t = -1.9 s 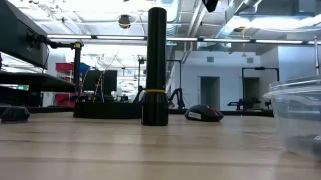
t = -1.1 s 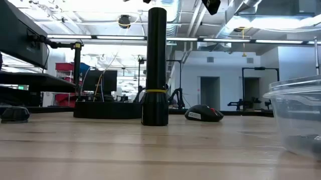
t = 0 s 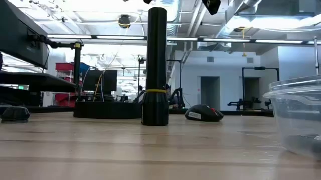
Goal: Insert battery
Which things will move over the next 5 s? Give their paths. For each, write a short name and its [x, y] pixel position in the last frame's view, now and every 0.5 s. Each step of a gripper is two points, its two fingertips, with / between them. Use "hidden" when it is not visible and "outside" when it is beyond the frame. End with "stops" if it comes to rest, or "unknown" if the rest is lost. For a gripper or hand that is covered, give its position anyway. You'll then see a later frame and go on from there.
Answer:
black robot gripper: [145, 3]/[149, 3] [150, 6]/[154, 7] [150, 7]/[154, 8] [150, 7]/[154, 8] outside outside outside outside outside outside outside

